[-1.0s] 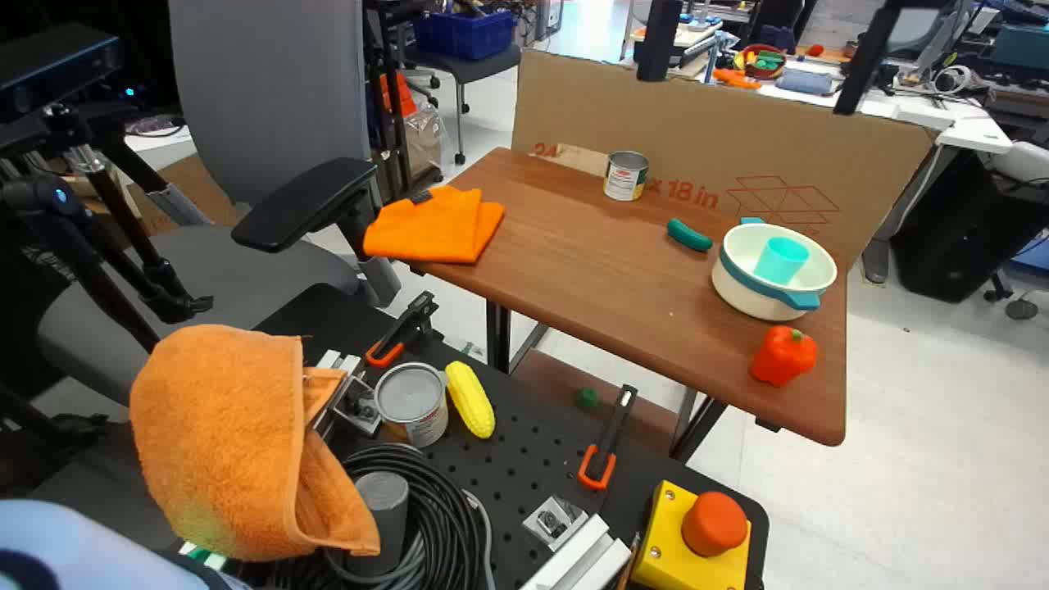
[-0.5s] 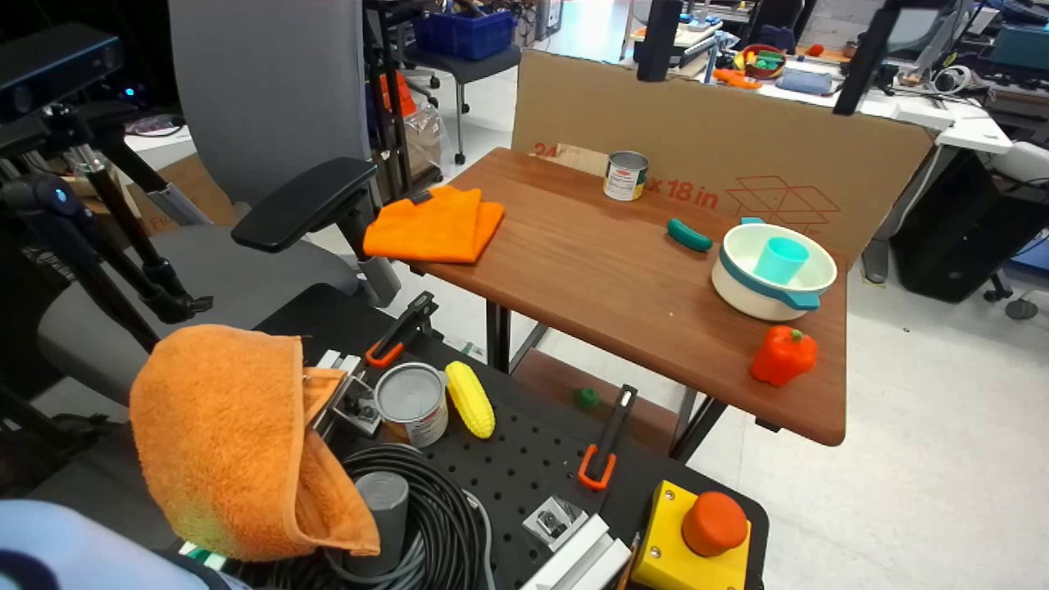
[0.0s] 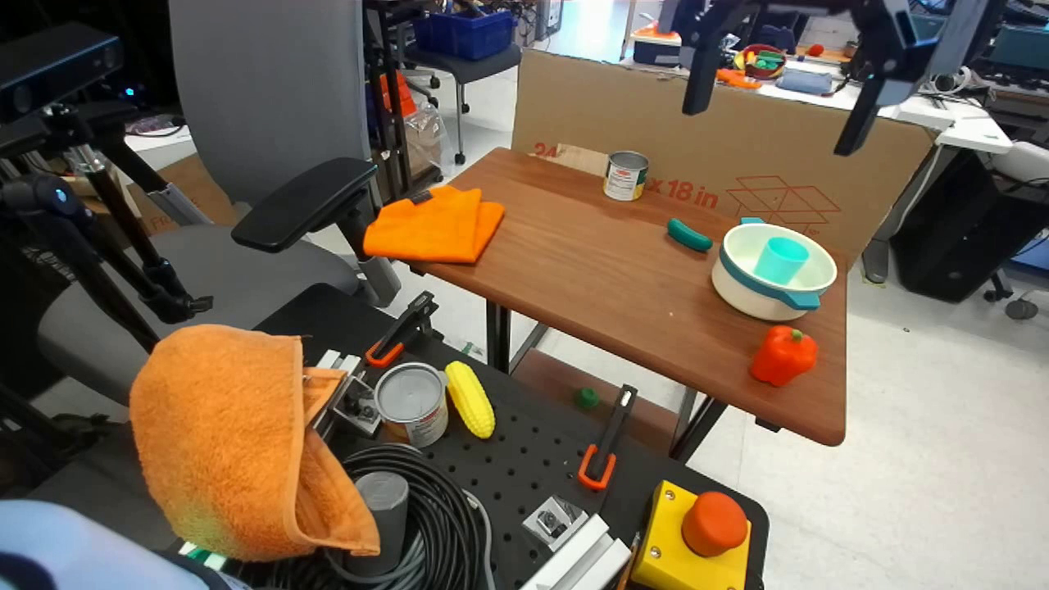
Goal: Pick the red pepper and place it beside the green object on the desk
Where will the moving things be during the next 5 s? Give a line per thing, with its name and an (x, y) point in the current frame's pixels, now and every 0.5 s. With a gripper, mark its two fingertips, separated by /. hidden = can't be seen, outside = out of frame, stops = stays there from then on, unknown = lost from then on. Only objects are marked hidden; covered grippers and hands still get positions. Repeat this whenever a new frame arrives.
red bell pepper: (783, 356) (783, 356) (783, 356) (783, 356) (783, 356) (791, 359) (744, 306) (658, 231) (646, 202) (650, 209) (654, 216)
gripper: (845, 151)/(704, 117) (851, 256)/(747, 213) (895, 323)/(792, 281) (877, 357)/(782, 320) (841, 367)/(748, 336) (810, 392)/(760, 375) (770, 342)/(727, 331) (673, 255)/(636, 252) (663, 222)/(630, 223) (669, 225)/(638, 228) (676, 231)/(645, 235)

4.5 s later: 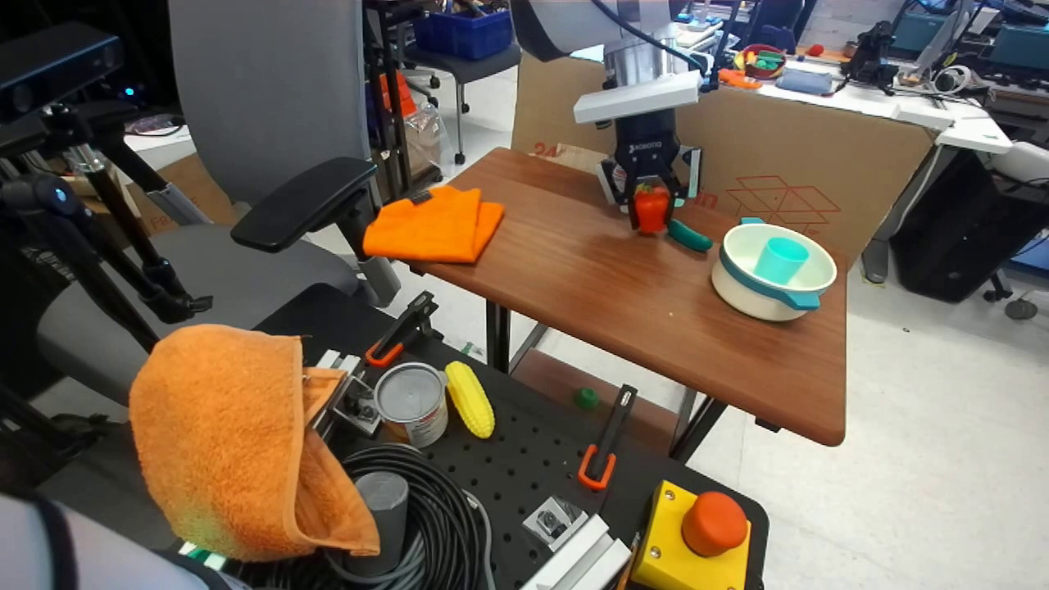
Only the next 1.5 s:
gripper: (668, 226)/(638, 229) (676, 232)/(646, 235) (691, 232)/(633, 239) (709, 217)/(636, 223)

